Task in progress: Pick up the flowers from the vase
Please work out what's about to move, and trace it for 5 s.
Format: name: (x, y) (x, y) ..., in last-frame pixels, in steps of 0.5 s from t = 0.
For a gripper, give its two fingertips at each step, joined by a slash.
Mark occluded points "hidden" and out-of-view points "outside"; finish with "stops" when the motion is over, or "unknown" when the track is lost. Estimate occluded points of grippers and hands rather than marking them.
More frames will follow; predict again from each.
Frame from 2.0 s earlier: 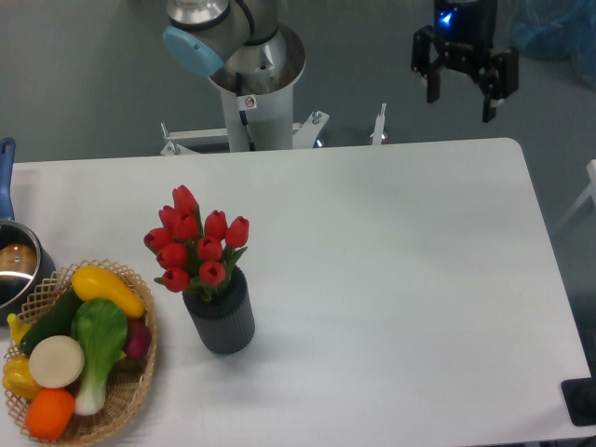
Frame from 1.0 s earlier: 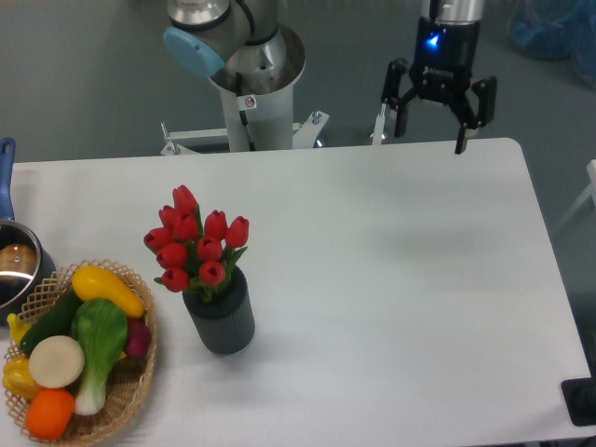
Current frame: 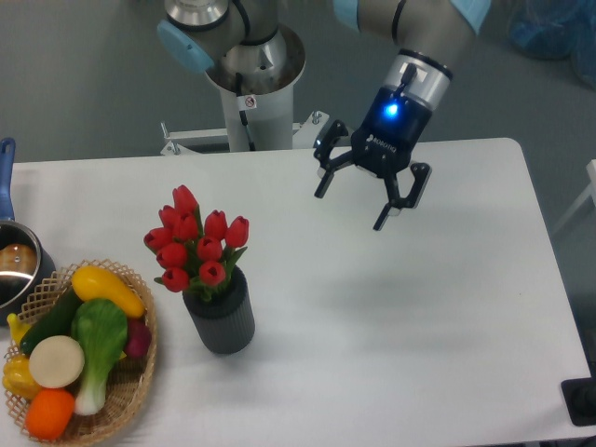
gripper: (369, 229)/(316, 198) (351, 252)/(301, 219) (322, 272)/(284, 236) (278, 272)/(248, 234) (245, 271)/(218, 231) (225, 270)/(199, 228) (223, 271)/(196, 229) (241, 272)/(212, 231) (242, 279)/(213, 237) (234, 278)/(205, 235) (221, 279)/(194, 236)

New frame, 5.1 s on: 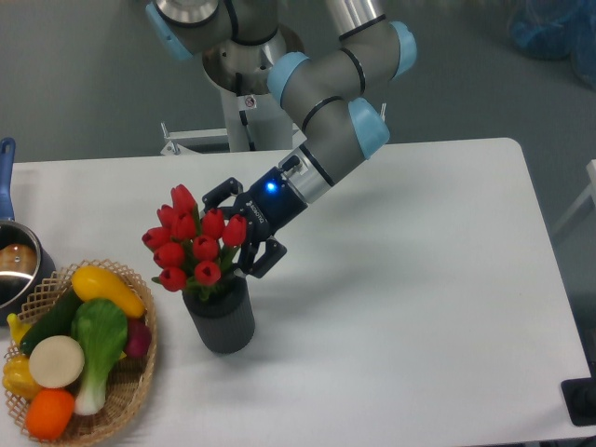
red tulip bouquet: (197, 252) (194, 253) (193, 254) (189, 256) (180, 260) (182, 261) (189, 259) (183, 236) (172, 216) (163, 200) (157, 183)
dark ribbed vase: (220, 308) (220, 308) (220, 307) (219, 306) (216, 303) (213, 300) (209, 300) stops
gripper: (220, 279)/(193, 236) (211, 278)/(185, 234) (213, 281)/(186, 236) (210, 282)/(185, 239) (201, 277)/(185, 250) (200, 273)/(190, 255) (207, 265)/(195, 247) (196, 246)/(183, 229) (184, 235)/(171, 217) (174, 213)/(161, 195) (169, 198)/(156, 179)

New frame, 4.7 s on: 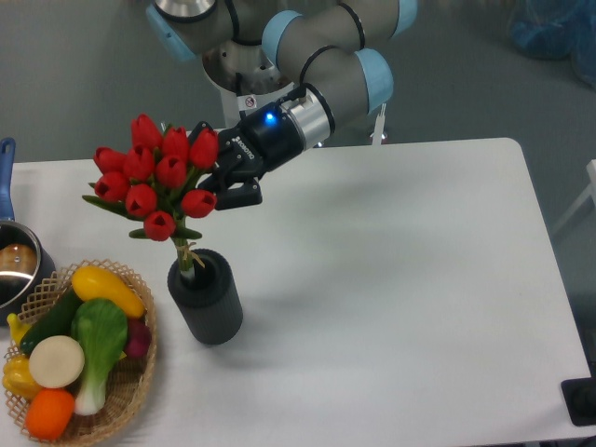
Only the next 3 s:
red tulip bouquet: (159, 193) (155, 176) (155, 154) (185, 143) (282, 145) (383, 157) (463, 170)
gripper: (174, 209)/(160, 190) (168, 192)/(155, 174) (168, 172)/(153, 153) (184, 160)/(168, 142) (278, 167)/(256, 153) (410, 166)/(384, 156) (463, 181)/(435, 172)

